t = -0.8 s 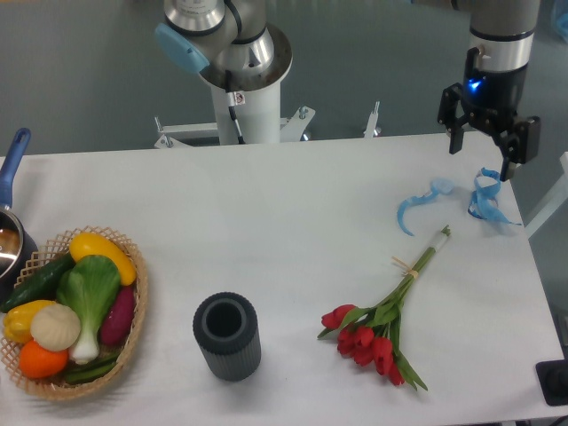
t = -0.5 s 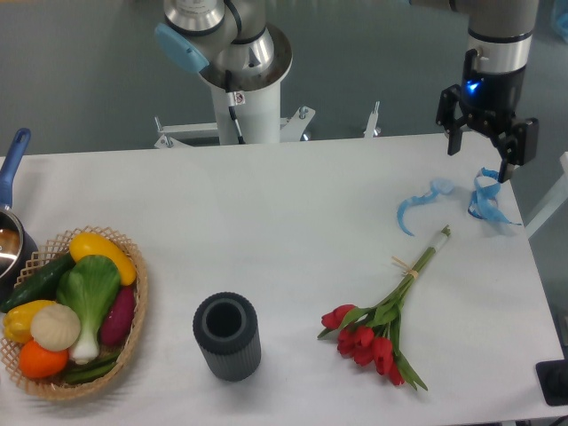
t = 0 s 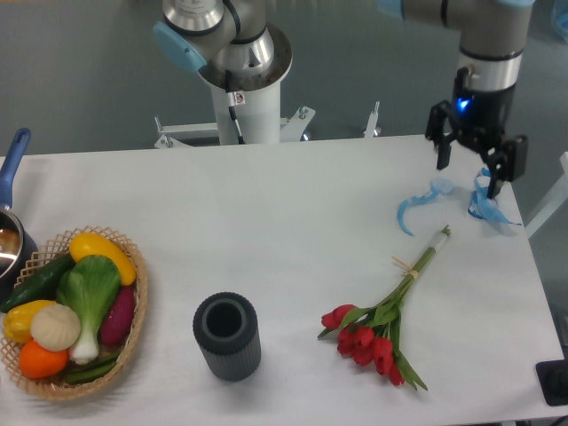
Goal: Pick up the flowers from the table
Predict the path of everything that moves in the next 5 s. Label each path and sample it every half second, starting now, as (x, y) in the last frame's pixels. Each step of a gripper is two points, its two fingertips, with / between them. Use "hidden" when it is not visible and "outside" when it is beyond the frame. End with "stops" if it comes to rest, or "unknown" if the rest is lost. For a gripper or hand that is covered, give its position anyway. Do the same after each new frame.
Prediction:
bouquet of red tulips: (384, 319) (384, 319) (384, 319) (384, 319) (384, 319) (384, 319) (384, 319) (387, 320) (397, 322) (388, 317) (361, 298)
gripper: (493, 186)/(447, 160) (451, 244)/(405, 217) (433, 287)/(385, 262) (407, 321)/(364, 292) (419, 315)/(376, 289) (420, 311)/(378, 285) (415, 312)/(374, 285) (402, 313)/(375, 295) (410, 309)/(402, 304) (406, 301)/(399, 297) (363, 287)/(353, 282)

